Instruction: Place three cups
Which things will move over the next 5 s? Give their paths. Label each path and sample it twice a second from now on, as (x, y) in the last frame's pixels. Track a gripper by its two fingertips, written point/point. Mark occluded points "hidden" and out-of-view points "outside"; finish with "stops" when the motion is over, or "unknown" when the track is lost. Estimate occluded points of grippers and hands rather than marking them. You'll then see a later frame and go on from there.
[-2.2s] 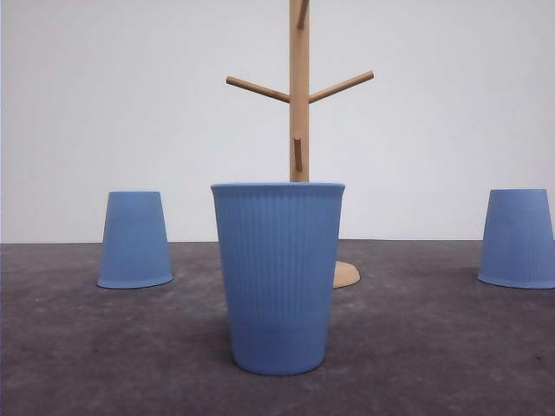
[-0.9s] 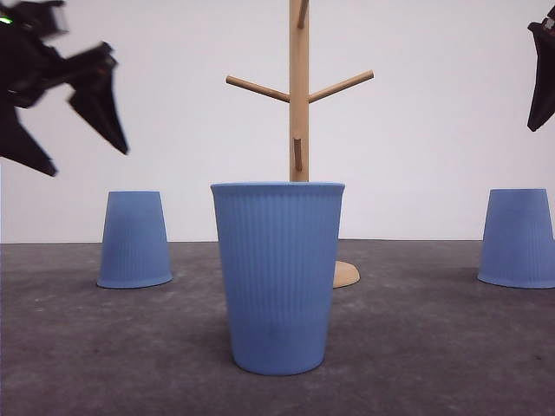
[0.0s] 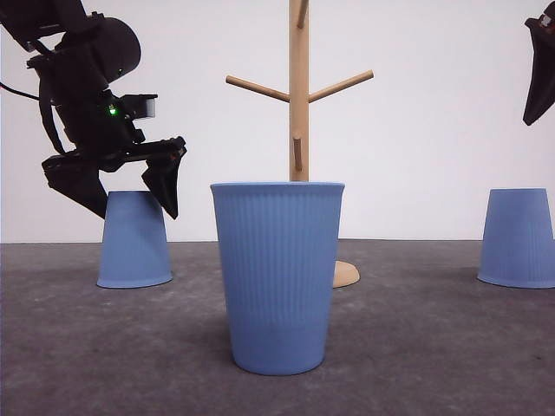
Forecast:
blue ribbed cup: (134, 241) (134, 242) (157, 130) (180, 19) (226, 73) (243, 93) (240, 105) stops
robot's left gripper: (136, 217)/(173, 212) (146, 210)/(165, 208) (142, 111)/(158, 104) outside (222, 53)/(231, 32) (232, 82)/(249, 44) (198, 88)/(221, 58) (110, 60)/(146, 51) (82, 25)/(122, 19) outside/(12, 74) outside
robot's right gripper: (536, 128)/outside (533, 124)/outside (533, 123)/outside (533, 123)/outside (533, 124)/outside (533, 124)/outside (533, 124)/outside (524, 124)/outside (493, 186)/outside (481, 220)/(534, 227) (496, 218)/(517, 220)

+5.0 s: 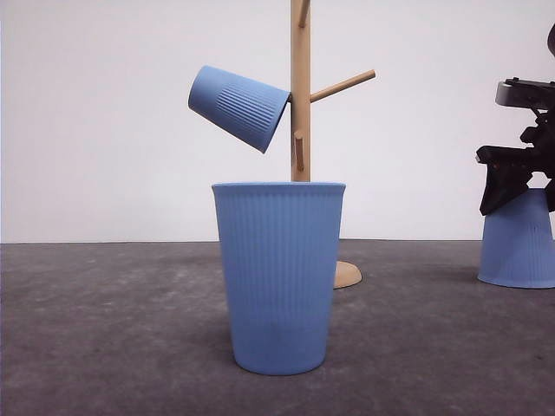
blue ribbed cup: (517, 239) (503, 211) (456, 74) (393, 55) (369, 85) (363, 103) stops
robot's left gripper: outside outside/(2, 37) outside/(12, 35) outside/(14, 34) outside/(14, 34) outside/(27, 28) (80, 55)/(122, 22) (209, 188)/(254, 163) (253, 247)/(253, 247) (301, 168)/(301, 168) outside
robot's right gripper: (496, 218)/(517, 220) (493, 191)/(507, 196) (465, 53)/(471, 65) (402, 21)/(406, 37) (370, 51)/(385, 77) (375, 40)/(396, 81) (446, 5)/(483, 42) outside outside outside outside

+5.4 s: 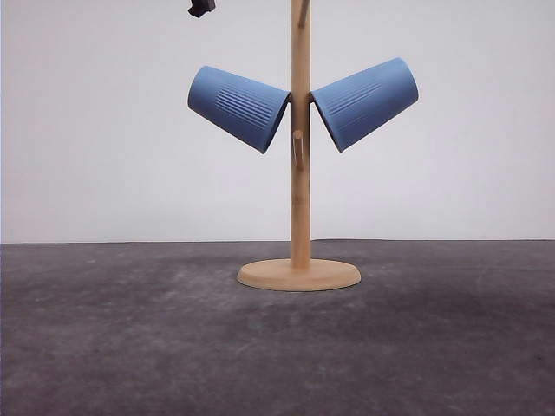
blue ribbed cup: hidden hidden hidden hidden (376, 41) (359, 109) (324, 146) (309, 160) (304, 166) stops
robot's left gripper: outside outside outside outside outside (68, 30)/(83, 24) (71, 30)/(86, 24) (71, 30)/(86, 24) (69, 30)/(84, 24) (55, 33)/(70, 28) outside
robot's right gripper: outside outside outside outside (418, 30)/(435, 63) (368, 112)/(398, 128) (314, 150)/(343, 166) (296, 160)/(338, 183) (289, 153)/(335, 182) (345, 49)/(389, 82) outside

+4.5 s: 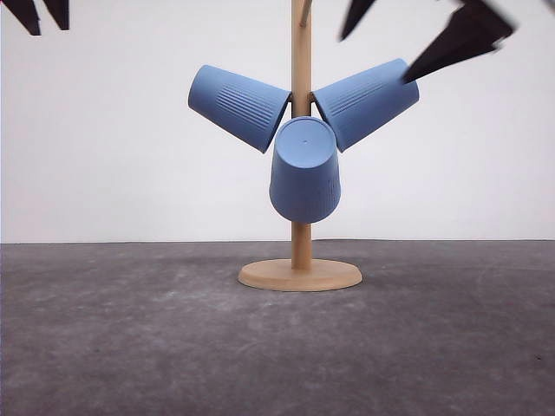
robot's left gripper: (55, 33)/(70, 28) outside outside outside outside outside outside outside stops
robot's right gripper: (345, 49)/(389, 82) outside outside outside outside outside outside outside outside outside outside

